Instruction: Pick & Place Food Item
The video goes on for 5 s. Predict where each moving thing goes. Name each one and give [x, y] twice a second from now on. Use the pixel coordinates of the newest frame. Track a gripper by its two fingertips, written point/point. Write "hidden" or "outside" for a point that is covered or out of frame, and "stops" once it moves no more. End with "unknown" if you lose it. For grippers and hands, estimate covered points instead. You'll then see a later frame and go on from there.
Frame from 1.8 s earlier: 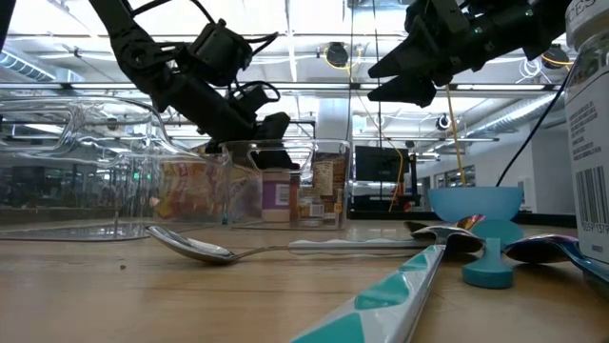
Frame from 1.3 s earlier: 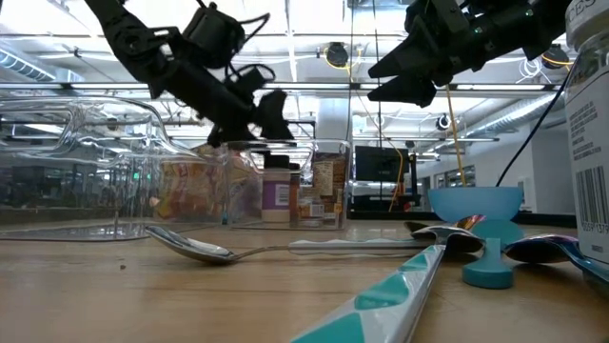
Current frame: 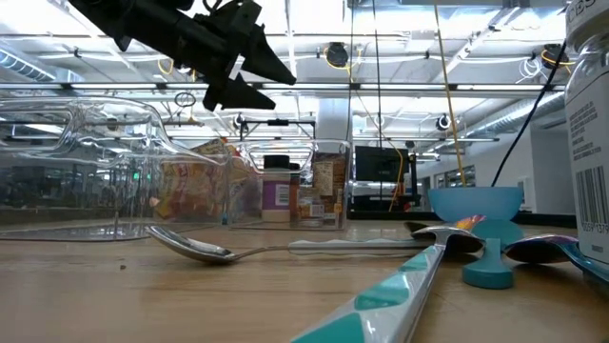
gold-lidded furikake seasoning jar: hidden hidden hidden [598, 145] [553, 99] [462, 130] [440, 133] [437, 127] [433, 120] [429, 111] [411, 74]
robot's left gripper: [277, 105]/[296, 81] [276, 107]/[296, 81] [277, 106]/[297, 78] [277, 107]/[297, 79] [283, 102]/[301, 67] [337, 44]/[350, 6] [405, 86]/[427, 63] [422, 87]/[440, 54] [420, 90]/[438, 58] [414, 94]/[436, 69] [412, 81]/[428, 61]
robot's right gripper: outside outside outside outside/[602, 216] outside/[562, 161] [468, 162]/[457, 166] [444, 156]/[436, 160] [445, 156]/[436, 160] [442, 152]/[433, 157] [436, 144]/[428, 150] [436, 143]/[428, 151]

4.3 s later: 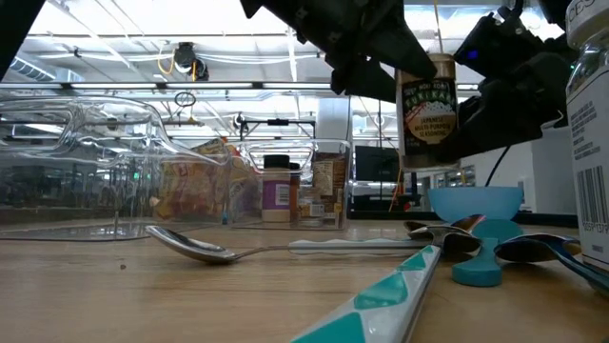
gold-lidded furikake seasoning jar: [427, 112] [424, 97] [378, 60] [292, 108] [272, 169] [279, 185] stops
robot's left gripper: [410, 100]/[431, 76] [423, 84]/[440, 62] [368, 28]/[382, 6] [279, 92]/[295, 80] [267, 150]/[286, 142] [270, 169]/[290, 162] [266, 158]/[290, 148] [271, 120]/[291, 102] [273, 117]/[292, 99] stops
robot's right gripper: [436, 144]/[428, 150] [435, 143]/[428, 149] [445, 127]/[429, 147] [452, 96]/[432, 131] [445, 94]/[429, 128] [446, 94]/[429, 128] [447, 95]/[430, 129] [473, 66]/[441, 116] outside outside outside

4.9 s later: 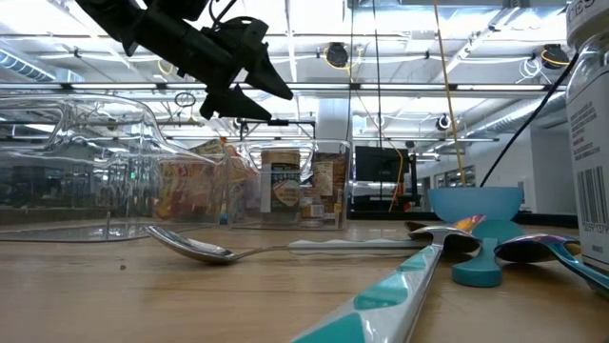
green-label spice jar: hidden hidden hidden [429, 38] [385, 97] [376, 109] [376, 109] [343, 95] [318, 131] [323, 177] [321, 188]
white-label spice jar: [601, 141] [590, 145] stops
robot's left gripper: [273, 117]/[293, 97] [273, 116]/[294, 96] [274, 116]/[293, 96] [298, 81]/[311, 55] [345, 60]/[354, 31] [367, 93]/[381, 67] [369, 90]/[377, 72] [323, 25]/[331, 9] [315, 108]/[327, 100] [321, 158]/[334, 154] [320, 165]/[335, 161]
robot's right gripper: outside outside outside [428, 53]/[423, 70] [380, 124]/[379, 137] [381, 127]/[378, 139] [380, 126]/[377, 138] [386, 106]/[379, 130] [391, 76]/[385, 107] stops

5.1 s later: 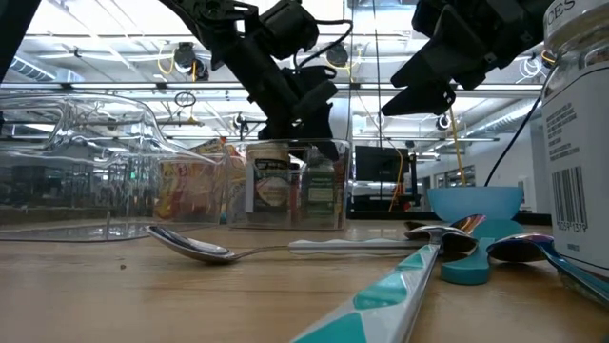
white-label spice jar: [589, 145] [589, 145] [589, 145] [589, 145] [588, 145] [586, 146] [534, 75] [418, 67] [358, 95] [356, 96] [353, 98]
robot's left gripper: [319, 165]/[338, 159] [314, 131]/[339, 117] [317, 47]/[330, 4] [313, 32]/outside [313, 35]/outside [313, 35]/outside [311, 37]/outside [314, 29]/outside [337, 75]/[349, 46] [350, 69]/[358, 27] [357, 85]/[370, 50]
robot's right gripper: [390, 76]/[384, 107] [391, 78]/[385, 108] [438, 41]/[407, 80] outside/[562, 54] outside/[569, 127] outside/[531, 180] outside/[553, 114] [394, 78]/[384, 94] [355, 111]/[350, 125] [352, 106]/[347, 119] [353, 107]/[348, 120]

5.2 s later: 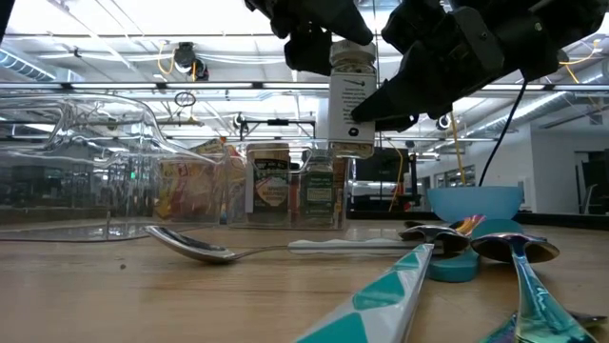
white-label spice jar: [352, 99] [347, 87] [316, 55] [285, 85] [275, 133] [275, 156] [276, 169] [275, 176] [275, 184] stops
robot's left gripper: [358, 78]/[368, 42] [359, 73]/[366, 53] outside [286, 70]/[296, 61] [276, 102]/[287, 97] [278, 127]/[289, 120] [279, 141]/[291, 132] [280, 158]/[294, 151] [280, 152]/[298, 141] [281, 95]/[295, 71] [283, 87]/[295, 55]
robot's right gripper: [353, 107]/[348, 120] [354, 108]/[348, 121] [361, 59]/[351, 98] [389, 36]/[374, 85] [388, 34]/[373, 83] [388, 34]/[373, 83] [388, 34]/[373, 83] [387, 34]/[373, 83] [388, 33]/[373, 83] [413, 69]/[393, 112] [474, 183]/[494, 215]

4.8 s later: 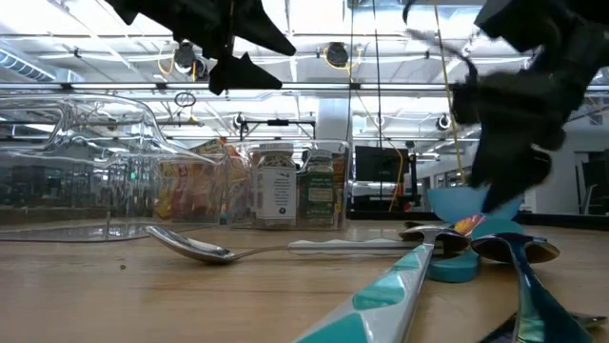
iridescent metal spoon: [457, 229] [457, 229] [457, 229] [457, 229] [457, 229] [411, 224] [365, 156] [324, 101] [323, 94] stops
robot's left gripper: [283, 86]/[295, 54] [283, 86]/[294, 56] [283, 87]/[294, 55] [283, 87]/[295, 55] [283, 86]/[294, 56] [283, 87]/[295, 55] [284, 82]/[294, 44] [314, 101]/[324, 57] [320, 96]/[325, 70] [313, 103]/[315, 90] [300, 114]/[301, 111]
robot's right gripper: [467, 169]/[483, 199] [471, 188]/[494, 233] [479, 199]/[485, 221] [468, 196]/[473, 216] [469, 207]/[473, 227] [470, 215]/[471, 216] [420, 141]/[420, 141] [390, 97]/[390, 97] [388, 88]/[388, 88] stops

